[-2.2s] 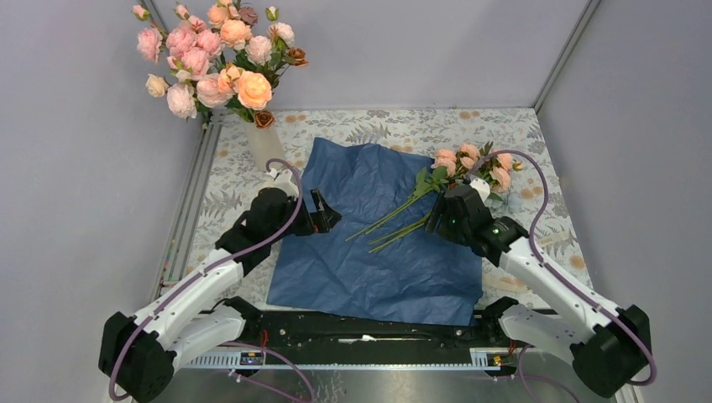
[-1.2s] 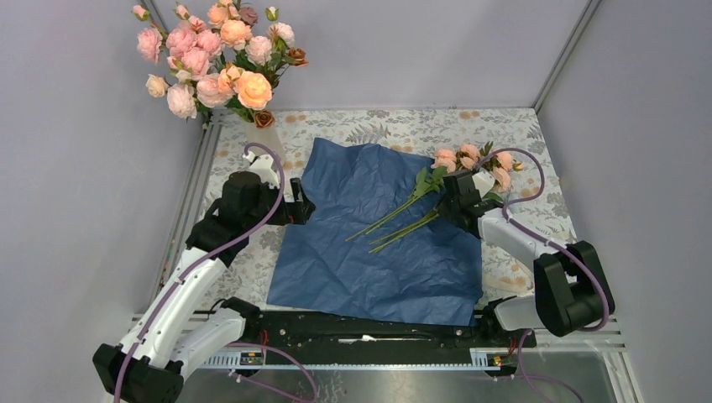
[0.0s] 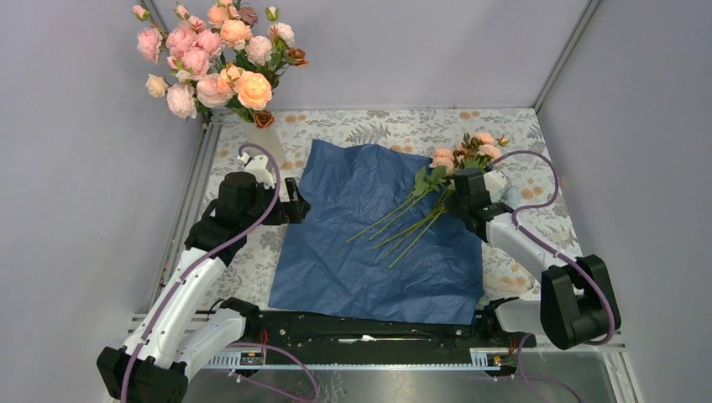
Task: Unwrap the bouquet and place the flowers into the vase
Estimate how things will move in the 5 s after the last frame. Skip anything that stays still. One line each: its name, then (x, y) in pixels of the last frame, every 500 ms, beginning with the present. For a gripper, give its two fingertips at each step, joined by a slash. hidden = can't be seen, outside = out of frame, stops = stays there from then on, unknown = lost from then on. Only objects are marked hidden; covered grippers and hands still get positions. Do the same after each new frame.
peach rose stem: (458, 186) (465, 184) (470, 175) (432, 174) (381, 177) (346, 179) (342, 183) (328, 166) (303, 136) (246, 98) (174, 72)
robot's left gripper: (279, 206)/(309, 205) (279, 206)/(308, 205) (282, 205)/(311, 205) (304, 196)/(325, 197) (349, 194)/(359, 201) (356, 184)/(363, 188) (358, 183)/(359, 184) (354, 184)/(355, 184) (313, 161)/(314, 161) (264, 115)/(265, 115) (194, 64)/(195, 64)
robot's right gripper: (448, 200)/(450, 201) (454, 195)/(455, 196) (459, 192)/(461, 193) (438, 183)/(440, 184) (381, 203)/(382, 202) (360, 215)/(360, 214) (356, 222)/(357, 221) (364, 226)/(372, 215) (389, 220)/(414, 202) (415, 207)/(446, 192) (426, 202)/(460, 187)

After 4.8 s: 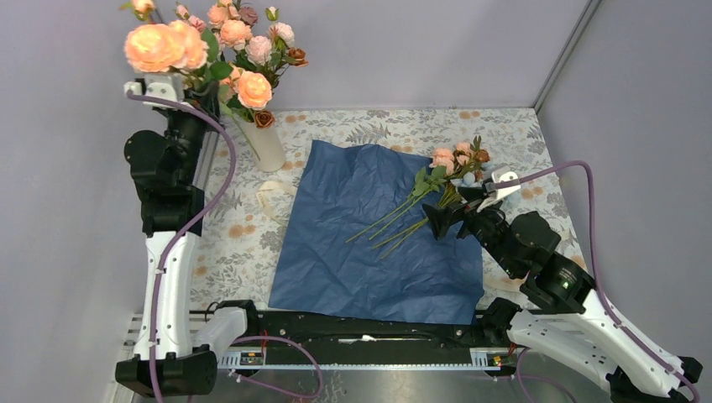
peach rose stem: (182, 73) (154, 67) (155, 67) (173, 70) (192, 72) (210, 74) (220, 78) (224, 83) (228, 87) (231, 92) (231, 99)
robot's left gripper: (214, 79)/(215, 79) (174, 51)/(175, 51) (187, 61)/(187, 61) (200, 70)/(201, 70) (216, 74)/(217, 74) (234, 80)/(235, 80) (235, 83)/(236, 83) (241, 93)/(241, 93) (245, 99)/(245, 99) (245, 109)/(251, 108) (232, 118)/(261, 118)
robot's right gripper: (423, 203)/(456, 187) (438, 201)/(472, 187) (446, 202)/(478, 190) (445, 204)/(478, 192) stops

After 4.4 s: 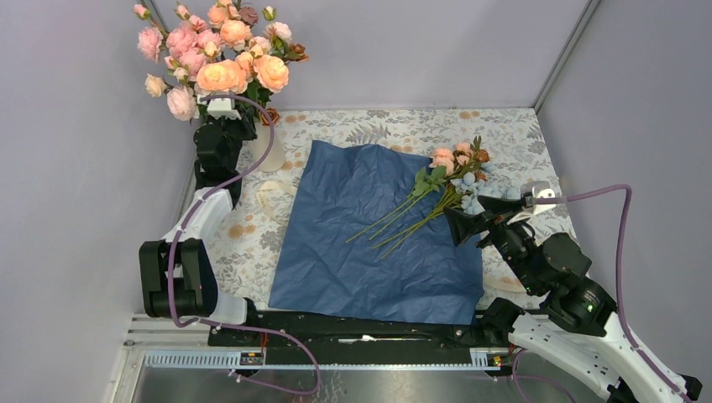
peach rose stem: (231, 91) (231, 98) (231, 105) stops
robot's left gripper: (245, 107)/(251, 107) (234, 116)/(260, 116) (227, 141)/(262, 139) (237, 172)/(270, 168) (239, 177)/(271, 174) (243, 177)/(276, 176) stops
robot's right gripper: (444, 206)/(477, 195) (444, 208)/(477, 197) (439, 209)/(472, 200) (439, 205)/(471, 213) (436, 207)/(456, 221) (436, 213)/(445, 219) (438, 213)/(443, 217) (439, 211)/(442, 214) (440, 215)/(443, 218) (440, 214)/(441, 215) (449, 202)/(449, 202)

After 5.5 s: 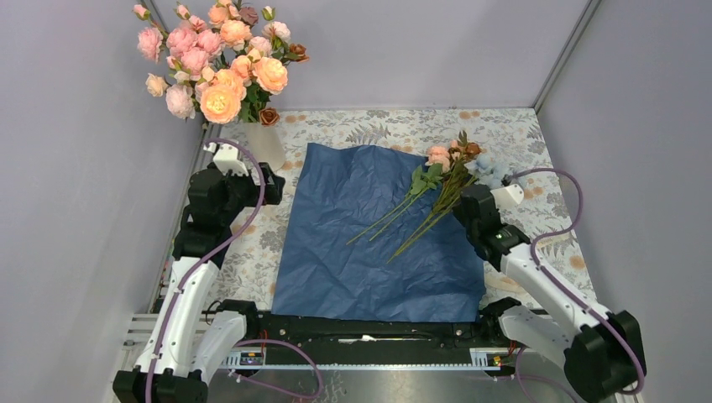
light blue flower stem: (471, 193) (503, 173) (465, 159) (390, 159) (339, 160) (328, 162) (323, 162) (324, 160) (279, 130) (226, 93) (198, 73)
robot's left gripper: (251, 178)/(283, 179) (286, 186)/(313, 189) (296, 185)/(319, 185) (322, 178)/(333, 179) (341, 182)/(349, 186) (349, 186)/(355, 188) (352, 187)/(353, 187) (353, 186)/(353, 186) (335, 167)/(335, 167) (272, 127)/(273, 127) (214, 95)/(215, 95)
robot's right gripper: (461, 200)/(461, 200) (483, 192)/(483, 192) (458, 182)/(458, 182) (395, 187)/(395, 187) (356, 203)/(356, 203) (349, 204)/(349, 204) (349, 205)/(349, 205) (352, 205)/(363, 197) (371, 204)/(399, 187) (401, 200)/(436, 187) (418, 198)/(452, 189)

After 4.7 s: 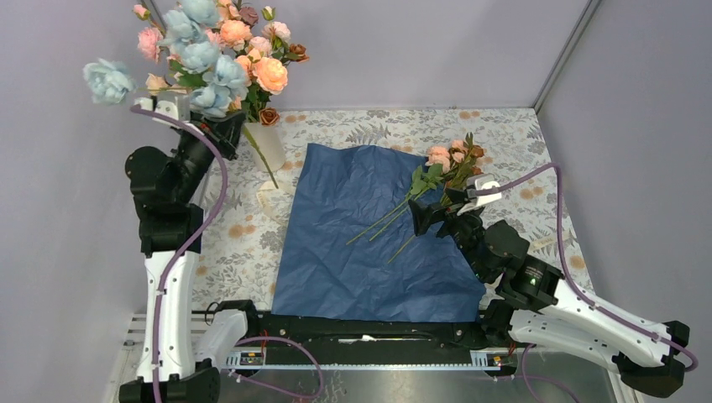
light blue flower stem: (197, 73) (198, 73) (200, 73) (209, 71) (221, 67) (220, 68) (218, 70) (218, 75) (218, 80) (221, 84) (224, 87)
robot's left gripper: (243, 109)/(244, 109) (203, 97)/(204, 97) (234, 90)/(235, 90) (253, 84)/(254, 84) (252, 72)/(253, 72) (246, 63)/(247, 63) (244, 72)/(245, 72) (245, 83)/(245, 83) (242, 93)/(243, 93) (244, 99)/(245, 99) (246, 101)/(247, 101)
robot's right gripper: (411, 198)/(445, 188) (423, 200)/(458, 192) (426, 199)/(461, 192) (429, 201)/(463, 194) (428, 203)/(463, 197) (432, 203)/(467, 197) (433, 204)/(467, 199) stops

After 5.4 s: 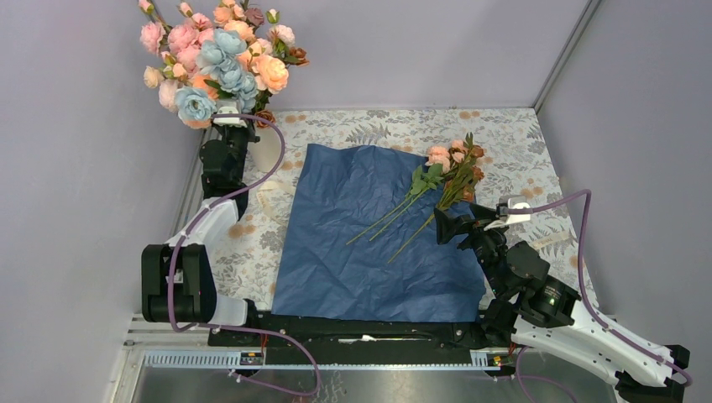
light blue flower stem: (227, 87) (228, 87) (229, 90) (230, 97) (231, 102) stops
robot's left gripper: (248, 104)/(249, 104) (250, 107)/(251, 107) (250, 115)/(257, 115) (240, 123)/(264, 124) (237, 141)/(271, 137) (238, 164)/(271, 159) (254, 184)/(286, 186) (254, 188)/(286, 189) stops
robot's right gripper: (435, 208)/(469, 203) (435, 208)/(469, 203) (435, 208)/(468, 203) (436, 208)/(468, 204) (437, 211)/(469, 206) (437, 215)/(468, 211) (432, 208)/(462, 213) (438, 205)/(463, 218) (435, 200)/(454, 211) (439, 203)/(451, 211) (453, 201)/(453, 201)

